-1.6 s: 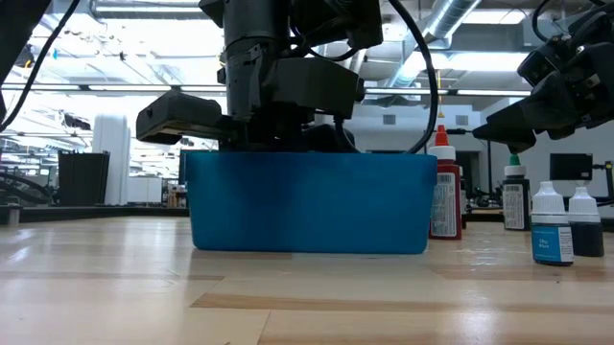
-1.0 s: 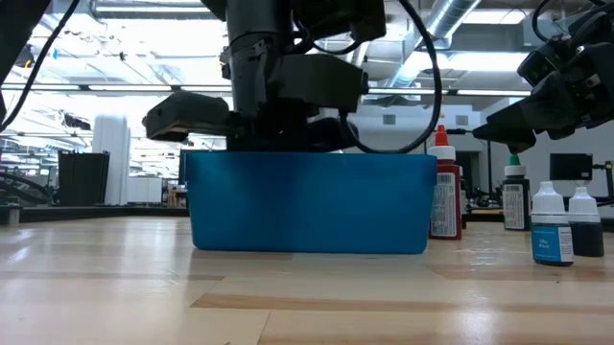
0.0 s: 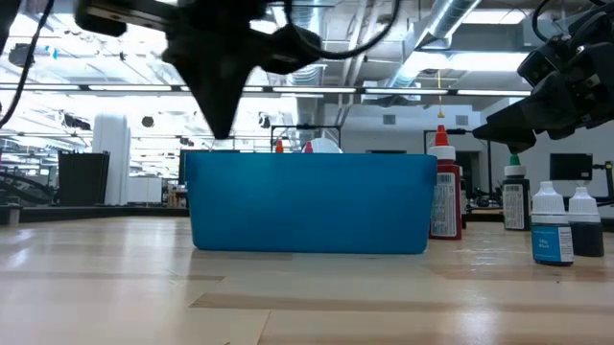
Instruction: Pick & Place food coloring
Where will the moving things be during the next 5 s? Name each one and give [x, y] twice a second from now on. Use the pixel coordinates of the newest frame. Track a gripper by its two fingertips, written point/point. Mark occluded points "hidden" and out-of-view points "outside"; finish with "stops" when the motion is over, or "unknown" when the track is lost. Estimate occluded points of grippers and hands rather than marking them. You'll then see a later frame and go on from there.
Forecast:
small black bottle with white cap: hidden hidden hidden hidden hidden hidden hidden [170, 92] [137, 155] [136, 202] [135, 226]
robot's left gripper: [223, 141]/[223, 141] [132, 142]/[113, 142] outside outside outside outside outside [179, 56]/[144, 45] [164, 148]/[141, 139] [174, 195]/[145, 192] [171, 224]/[137, 224]

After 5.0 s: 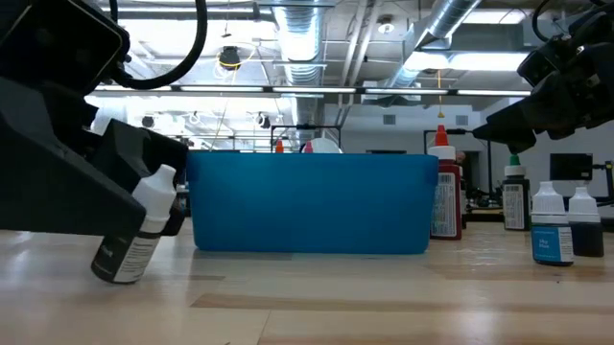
small black bottle with white cap: [135, 226] [116, 226] [105, 226] stops
robot's left gripper: [171, 224]/[137, 224] [185, 229]/[129, 234] [164, 210]/[102, 215] [141, 180]/[61, 193] [129, 177]/[53, 188] [144, 149]/[62, 159] [140, 169]/[57, 183] [159, 140]/[82, 152] [158, 142]/[79, 154] [164, 147]/[87, 161] [154, 195]/[69, 213]

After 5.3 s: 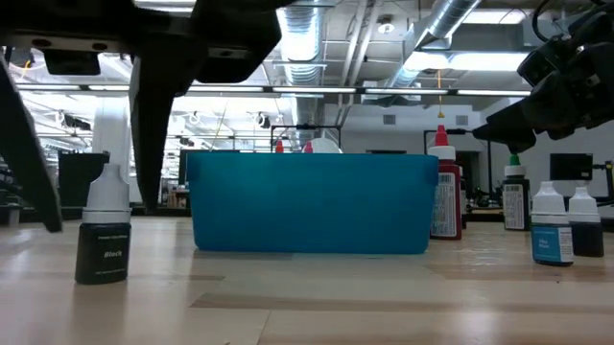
small black bottle with white cap: [105, 226] [121, 223] [151, 130] [224, 27] [279, 23] [309, 63] [322, 91] [320, 109] hidden hidden hidden
robot's left gripper: [149, 213]/[65, 232] [142, 214]/[112, 221] [160, 145]/[127, 151] outside [287, 10]/[270, 10] [322, 57]/[312, 58] [335, 88]/[328, 90] [334, 102]/[328, 104] [309, 134]/[303, 136] [305, 170]/[299, 173] [302, 193]/[295, 196]

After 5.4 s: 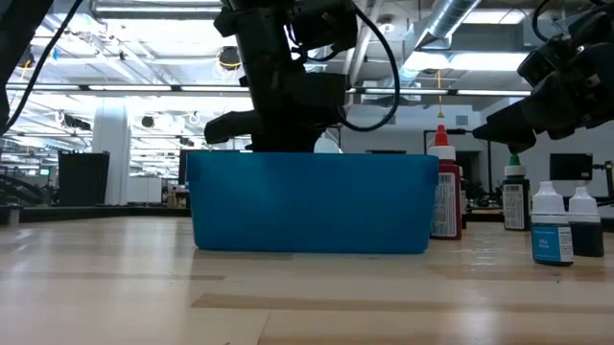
robot's left gripper: [306, 193]/[299, 196] [308, 203]/[301, 206] [312, 201]/[299, 207] [313, 197]/[301, 204] [309, 178]/[295, 185] [306, 141]/[292, 145] [247, 142]/[233, 148] [181, 152]/[166, 158] [146, 132]/[129, 134] [150, 82]/[135, 81] [142, 63]/[128, 62]

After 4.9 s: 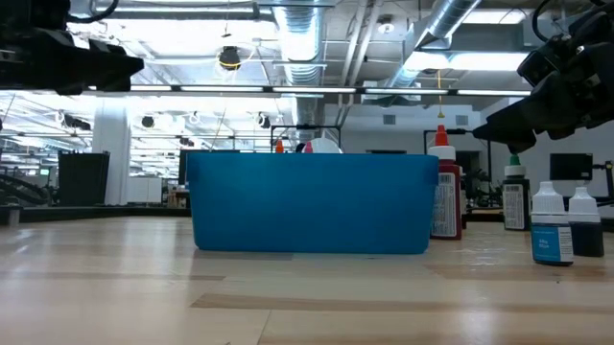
robot's right gripper: [486, 124]/[472, 135] [486, 124]/[472, 135] [486, 124]/[472, 135] [484, 117]/[472, 131] [456, 76]/[454, 99] [425, 78]/[425, 89] [441, 110]/[433, 111] [448, 149]/[441, 148] [454, 161]/[446, 160] [455, 176]/[447, 174] [450, 177]/[446, 176]

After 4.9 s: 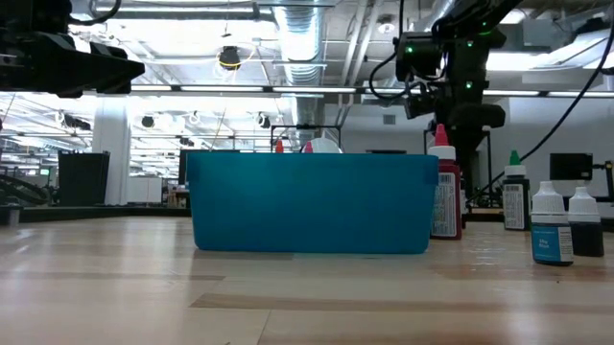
tall dark bottle with black nozzle: [455, 194] hidden [404, 108] [363, 105] [360, 127] [366, 165] hidden hidden hidden [365, 188] [365, 188]
robot's right gripper: [450, 177]/[446, 176] [447, 156]/[443, 155] [407, 93]/[404, 94] [368, 80]/[362, 81] [364, 107]/[356, 109] [369, 142]/[362, 142] [367, 161]/[359, 160] [366, 165]/[356, 163] [364, 156]/[352, 153] [405, 118]/[393, 120] [469, 119]/[476, 115]

